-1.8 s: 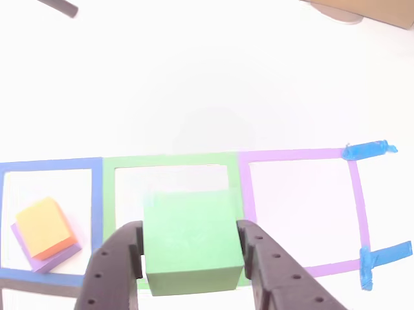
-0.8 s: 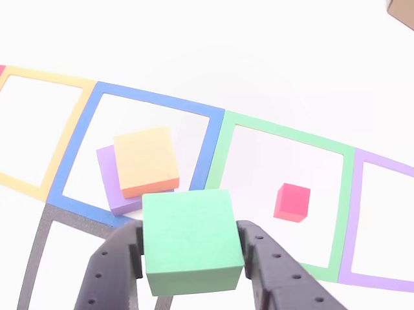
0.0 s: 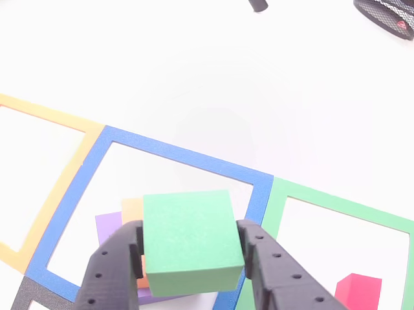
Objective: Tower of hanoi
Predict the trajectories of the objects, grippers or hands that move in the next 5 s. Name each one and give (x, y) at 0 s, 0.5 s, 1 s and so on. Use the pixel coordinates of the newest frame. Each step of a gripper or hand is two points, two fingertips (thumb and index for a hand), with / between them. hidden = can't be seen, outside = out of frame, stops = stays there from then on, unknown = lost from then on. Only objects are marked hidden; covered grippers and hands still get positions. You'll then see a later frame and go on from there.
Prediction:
green block: (192, 243) (192, 242) (191, 253) (191, 264) (199, 289) (148, 237) (77, 145) (6, 178) hidden hidden hidden
small red cube: (358, 296) (378, 306) hidden hidden hidden (249, 227) (195, 156) (138, 170) (135, 248) (155, 287) (134, 271)
orange block: (167, 243) (183, 265) (184, 274) (185, 284) (190, 300) (146, 245) (82, 156) (13, 189) hidden hidden hidden
large purple block: (146, 256) (158, 274) (157, 283) (155, 291) (155, 303) (126, 252) (78, 168) (16, 207) (1, 279) hidden hidden
black robot gripper: (140, 223)/(239, 223) (140, 223)/(239, 223) (117, 225)/(239, 223) (95, 226)/(239, 223) (112, 225)/(239, 223) (175, 225)/(239, 223) (204, 226)/(239, 223) (107, 225)/(239, 223) (80, 227)/(239, 223) stops

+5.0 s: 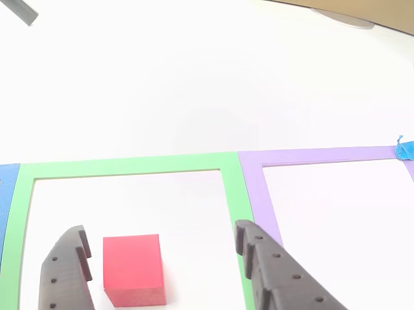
green block: hidden hidden hidden hidden hidden hidden (3, 274) (118, 203) (177, 176) (179, 235) (200, 266)
small red cube: (134, 271) (161, 256) (187, 241) (203, 234) (203, 237) (204, 241) stops
orange block: hidden hidden hidden hidden hidden hidden (8, 284) (120, 212) (175, 185) (175, 245) (196, 280)
large purple block: hidden hidden hidden hidden hidden hidden (13, 298) (111, 221) (166, 192) (160, 252) hidden
black robot gripper: (80, 227)/(239, 223) (89, 227)/(239, 223) (98, 226)/(239, 223) (114, 225)/(239, 223) (140, 224)/(239, 223) (167, 223)/(239, 223) stops

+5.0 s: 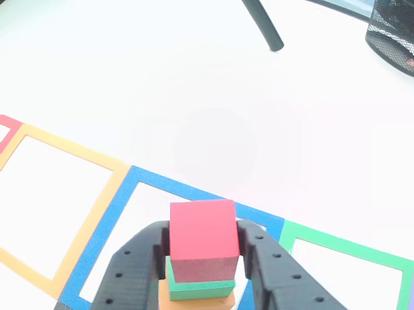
green block: (200, 266) (199, 274) (201, 267) (203, 260) (203, 269) (198, 301) (198, 276) (191, 171) (226, 195) (298, 159) (241, 181)
small red cube: (204, 241) (204, 241) (203, 239) (203, 238) (202, 252) (198, 294) (199, 271) (189, 164) (219, 189) (280, 158) (215, 183)
orange block: (196, 280) (196, 291) (197, 283) (199, 276) (197, 283) hidden (196, 279) (188, 181) (226, 204) (306, 165) (260, 185)
large purple block: hidden hidden hidden hidden (169, 293) hidden (185, 289) (178, 189) (219, 212) (310, 178) (271, 198)
black robot gripper: (167, 223)/(239, 223) (167, 223)/(239, 223) (161, 223)/(239, 223) (156, 223)/(239, 223) (136, 224)/(239, 223) (106, 225)/(239, 223) (180, 225)/(239, 223) (204, 225)/(239, 223) stops

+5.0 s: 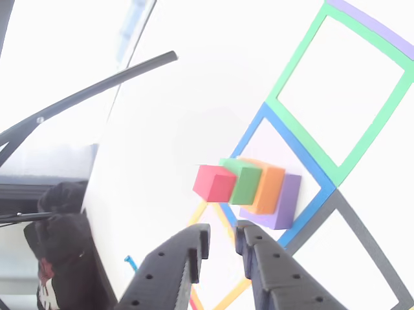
green block: (241, 181) (139, 218) (55, 252) (41, 275) (33, 288) stops
small red cube: (215, 183) (114, 225) (31, 264) (17, 288) (9, 303) stops
orange block: (260, 185) (162, 218) (81, 249) (67, 267) (58, 278) stops
large purple block: (271, 198) (181, 227) (107, 252) (96, 267) (89, 275) stops

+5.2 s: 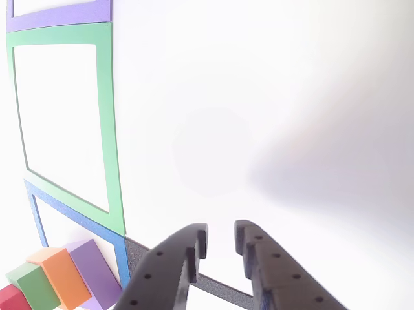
green block: (33, 288) (33, 288) (43, 300) (43, 300) (43, 300) (42, 302) (39, 301) (22, 298) (6, 294) hidden hidden
small red cube: (9, 303) (9, 303) hidden hidden hidden hidden (23, 309) hidden hidden hidden hidden
orange block: (58, 278) (58, 278) (67, 289) (67, 289) (66, 289) (66, 291) (62, 290) (43, 285) (24, 280) hidden hidden
large purple block: (89, 275) (89, 275) (85, 273) (85, 273) (85, 273) (85, 274) (81, 273) (63, 269) (46, 264) hidden hidden
human hand: outside (80, 276)/(39, 253) (91, 288)/(41, 270) (52, 304)/(19, 284) (73, 288)/(27, 264) (65, 300)/(20, 273) (29, 305)/(7, 292) (42, 288)/(11, 269) (55, 271)/(15, 246) outside outside

